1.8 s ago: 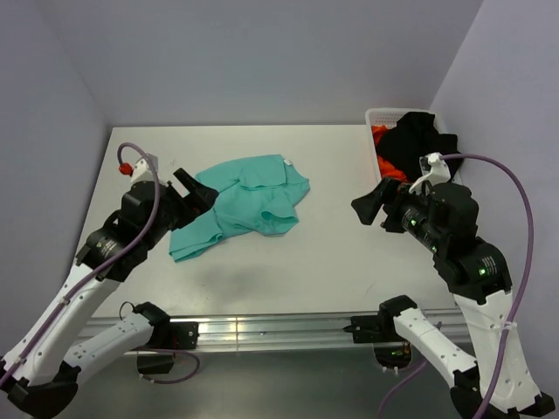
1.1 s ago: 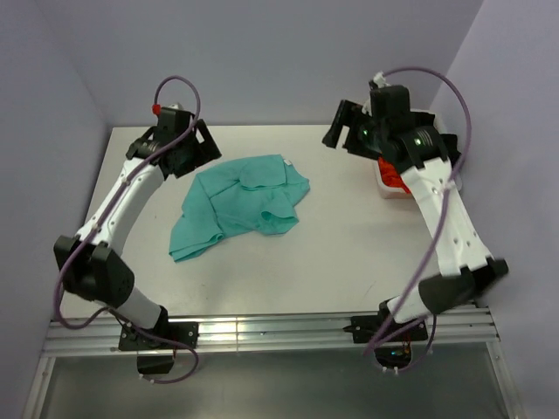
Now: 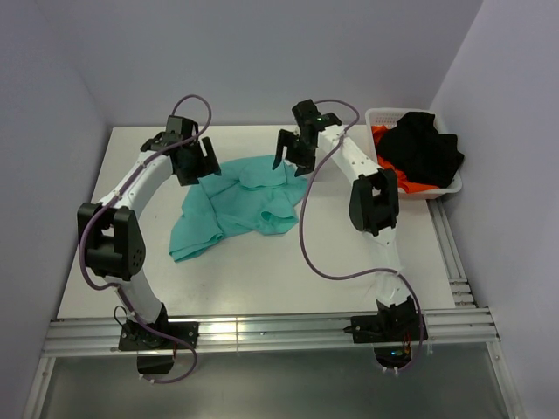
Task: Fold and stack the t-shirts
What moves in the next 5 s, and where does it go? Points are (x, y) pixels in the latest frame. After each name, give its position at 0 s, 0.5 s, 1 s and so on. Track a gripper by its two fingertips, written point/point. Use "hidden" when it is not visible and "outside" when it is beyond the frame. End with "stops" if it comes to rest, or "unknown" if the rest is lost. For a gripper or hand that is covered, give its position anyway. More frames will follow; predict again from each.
teal t-shirt: (238, 203) (238, 203) (238, 203) (238, 203) (238, 203) (238, 203) (241, 203) (243, 203) (247, 200) (249, 200) (251, 201)
robot's left gripper: (199, 181)/(220, 173) (194, 183)/(215, 174) (190, 182)/(210, 172) (186, 187)/(206, 177) (185, 188)/(205, 178) (192, 192)/(212, 184) (209, 221)/(232, 217) (218, 229)/(218, 229) (140, 190)/(166, 174) (187, 191)/(215, 182) (203, 218)/(229, 214)
robot's right gripper: (273, 169)/(294, 175) (271, 176)/(291, 182) (268, 170)/(285, 177) (271, 175)/(287, 181) (276, 180)/(285, 183) (281, 181)/(281, 181) (292, 178)/(292, 178) (294, 181)/(294, 181) (300, 176)/(300, 176) (304, 182)/(304, 182) (308, 189)/(308, 189)

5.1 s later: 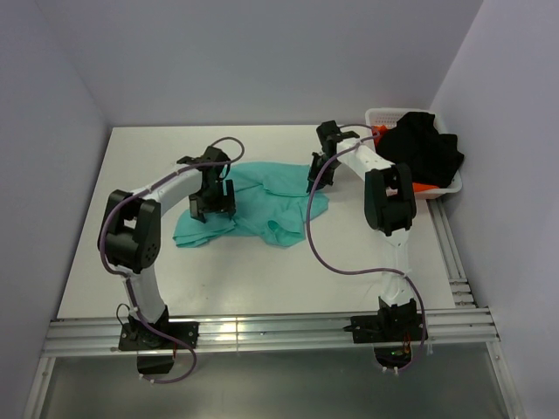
teal t-shirt: (252, 202) (253, 200) (240, 209) (244, 210) (244, 210) (244, 210) (247, 208) (246, 201) (246, 199) (240, 205) (264, 198)
robot's left gripper: (206, 221)/(230, 218) (210, 214)/(210, 214) (113, 212)/(135, 193) (128, 199)/(150, 182) (144, 223)/(165, 208) (154, 224)/(171, 210) (163, 200)/(163, 200) (150, 169)/(150, 169) (116, 171)/(116, 171) (102, 122)/(102, 122) (141, 141)/(152, 120)
robot's right gripper: (309, 191)/(309, 191) (310, 190)/(310, 190) (314, 188)/(314, 188) (320, 193)/(320, 193) (320, 193)/(320, 193) (320, 193)/(320, 193) (325, 191)/(325, 191) (341, 154)/(341, 154) (395, 169)/(395, 169) (415, 120)/(415, 120) (343, 101)/(343, 101)

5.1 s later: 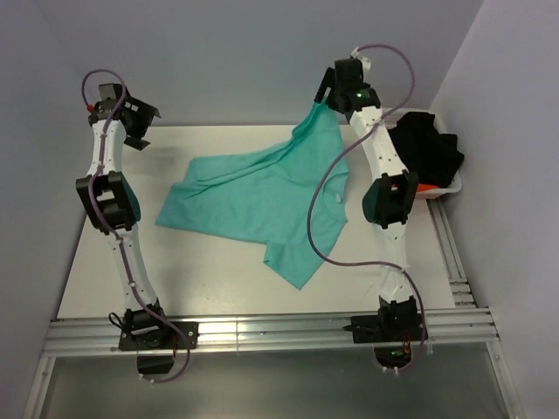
teal t-shirt: (271, 196) (272, 198) (272, 198) (272, 198) (272, 198) (272, 198) (272, 198) (272, 197) (259, 192) stops
robot's left gripper: (148, 141)/(158, 117) (137, 139)/(148, 114) (206, 159)/(220, 144) (202, 177)/(216, 163) (198, 175)/(211, 162) (199, 177)/(210, 167) (202, 177)/(207, 173) (204, 174)/(204, 174) (177, 133)/(187, 118) (140, 158)/(153, 136) (148, 223)/(168, 202)
robot's right gripper: (322, 98)/(346, 107) (346, 104)/(370, 117) (343, 145)/(367, 158) (357, 143)/(380, 157) (356, 145)/(379, 159) (356, 146)/(380, 160) (357, 149)/(381, 162) (357, 149)/(381, 163) (357, 148)/(381, 162) (357, 159)/(381, 173) (326, 206)/(353, 215)

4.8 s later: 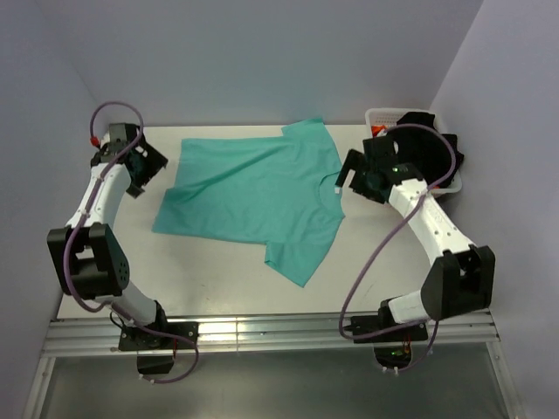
robot's left gripper: (144, 189)/(162, 167) (151, 243)/(171, 221) (158, 245)/(179, 225) (156, 246)/(175, 226) (156, 244)/(175, 225) (156, 245)/(175, 226) (154, 244)/(172, 225) (151, 252)/(169, 234) (149, 243)/(165, 227) (150, 234)/(160, 224) (154, 231)/(164, 221)
robot's right gripper: (340, 184)/(367, 195) (318, 245)/(344, 254) (306, 264)/(331, 275) (290, 254)/(315, 263) (300, 256)/(327, 266) (290, 273)/(317, 279) (301, 275)/(304, 276) (303, 275)/(303, 275) (308, 274)/(308, 274) stops

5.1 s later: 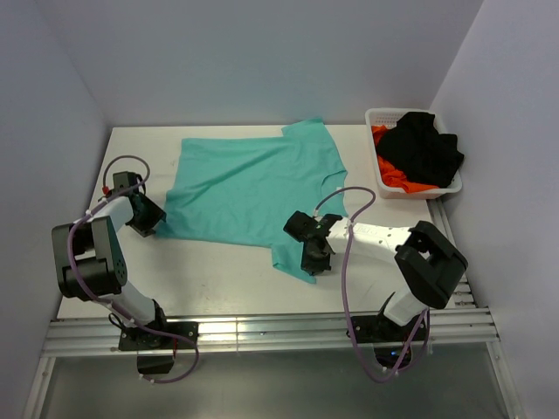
teal t-shirt: (261, 196) (261, 196) (262, 200) (262, 206) (262, 199) (263, 189) (263, 182) (256, 181) stops
robot's left gripper: (155, 231)/(164, 221) (162, 228)/(162, 228) (161, 231)/(161, 231) (165, 240)/(165, 240) (166, 215)/(166, 215) (175, 189)/(175, 189) (172, 188)/(172, 188) (162, 195)/(168, 186) (136, 188)/(149, 167) (169, 205)/(169, 204) (172, 209)/(172, 209)
robot's right gripper: (312, 273)/(312, 273) (312, 272)/(312, 272) (320, 268)/(320, 268) (335, 277)/(335, 277) (322, 236)/(322, 236) (311, 190)/(311, 190) (322, 183)/(322, 183) (313, 187)/(338, 190) (321, 180)/(340, 185) (304, 199)/(304, 199) (299, 200)/(299, 200)

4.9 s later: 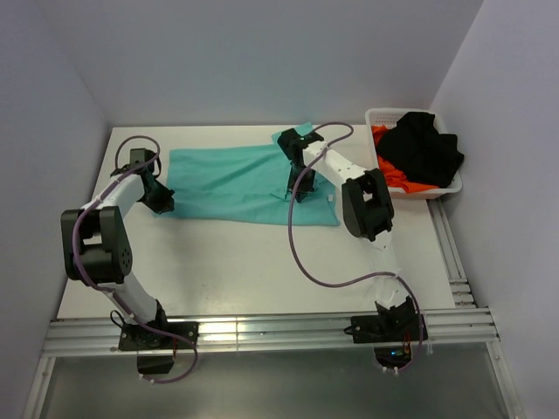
teal t-shirt: (253, 182) (253, 181) (255, 177) (259, 172) stops
robot's left gripper: (172, 209)/(172, 209) (173, 212)/(173, 212) (174, 216)/(174, 216) (174, 212)/(174, 212) (178, 216)/(178, 216) (177, 214)/(177, 214) (179, 221)/(179, 221) (178, 227)/(178, 227) stops
robot's right gripper: (300, 201)/(300, 201) (296, 191)/(296, 191) (282, 149)/(303, 162) (297, 130)/(319, 145) (274, 121)/(289, 140) (304, 155)/(323, 169) (300, 167)/(318, 179) (296, 158)/(311, 170) (302, 166)/(302, 166) (302, 150)/(315, 160) (327, 154)/(338, 161)

